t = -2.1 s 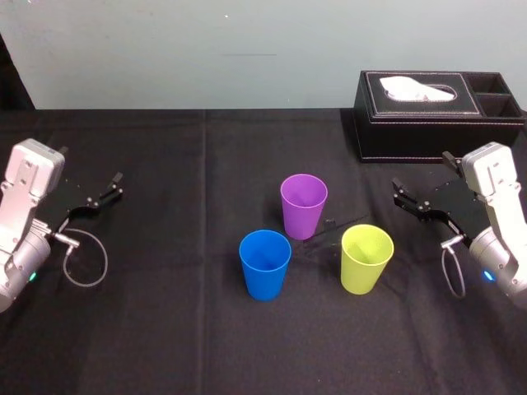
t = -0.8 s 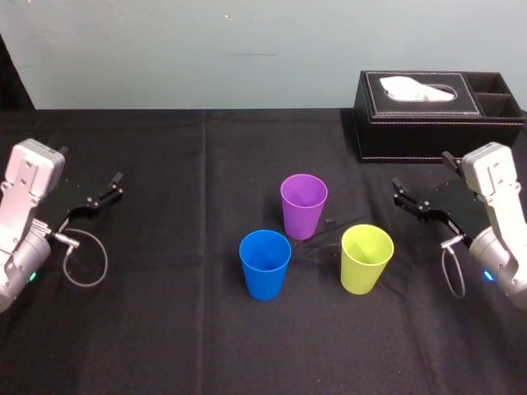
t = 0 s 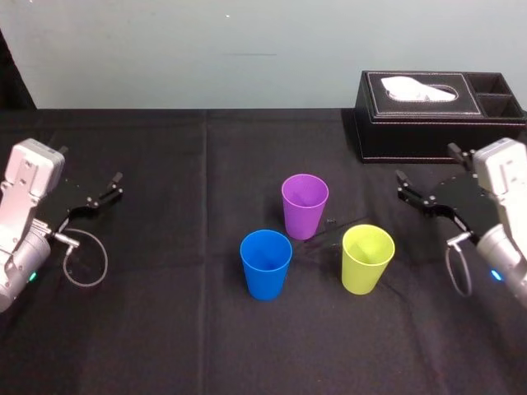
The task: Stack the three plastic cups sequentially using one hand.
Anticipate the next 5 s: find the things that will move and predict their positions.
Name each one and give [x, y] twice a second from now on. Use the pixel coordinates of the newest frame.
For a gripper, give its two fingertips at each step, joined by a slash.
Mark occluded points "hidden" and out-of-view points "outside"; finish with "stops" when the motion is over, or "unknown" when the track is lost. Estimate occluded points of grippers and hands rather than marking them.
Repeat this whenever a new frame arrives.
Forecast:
lime green plastic cup: [366, 258] [366, 258] [366, 258] [366, 258] [366, 258] [366, 258] [366, 258] [366, 258] [367, 256] [361, 216] [338, 168]
robot's right gripper: [400, 173]/[448, 149] [415, 244]/[457, 214] [401, 286]/[435, 250] [370, 293]/[401, 256] [357, 288]/[389, 253] [350, 278]/[384, 246] [343, 270]/[377, 241] [339, 266]/[374, 238] [343, 262]/[369, 241] [338, 226]/[364, 203] [315, 177]/[340, 151]

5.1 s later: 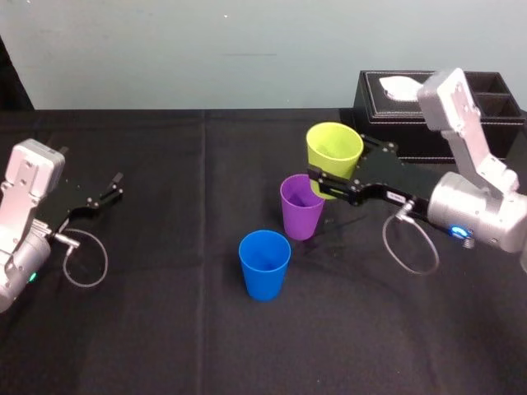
lime green plastic cup: [333, 159] [314, 140] [311, 152] [309, 158] [306, 170] [305, 185] [303, 196] stops
robot's right gripper: [309, 169]/[334, 144] [290, 148]/[315, 126] [289, 160]/[313, 139] [287, 165]/[310, 144] [286, 170]/[309, 148] [285, 173]/[309, 150] [282, 176]/[314, 146] [289, 178]/[321, 144] [322, 264]/[347, 219] [314, 305]/[336, 260] [286, 303]/[307, 258]

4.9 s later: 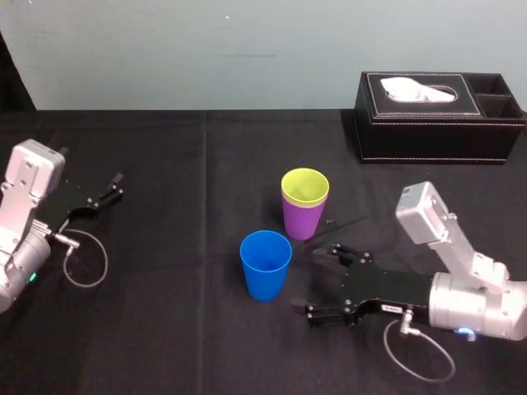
blue plastic cup: [265, 264] [265, 264] [264, 264] [263, 263] [262, 262] [261, 261] [259, 259] [257, 259] [256, 257] [258, 251] [265, 218]
robot's right gripper: [291, 303]/[312, 258] [273, 300]/[295, 256] [264, 296]/[286, 254] [254, 289]/[277, 248] [249, 287]/[273, 246] [253, 279]/[278, 239] [245, 274]/[270, 235] [238, 273]/[264, 235] [239, 270]/[262, 236] [240, 264]/[259, 235] [247, 231]/[266, 199]

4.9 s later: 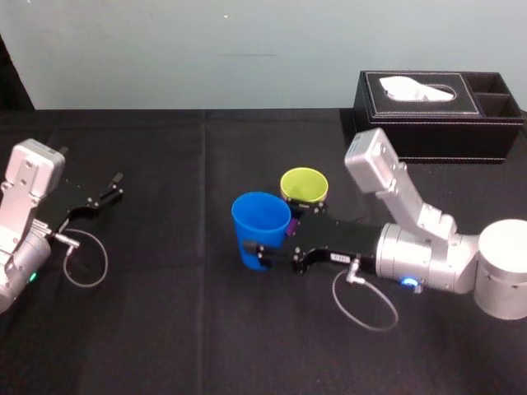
blue plastic cup: [260, 230] [285, 172] [303, 159] [305, 158] [306, 164] [304, 188] [304, 193] stops
robot's right gripper: [243, 242]/[262, 210] [268, 184]/[288, 154] [288, 169]/[309, 142] [287, 168]/[309, 142] [289, 169]/[311, 143] [287, 172]/[313, 141] [291, 171]/[323, 137] [348, 164]/[392, 143] [363, 187]/[410, 170] stops

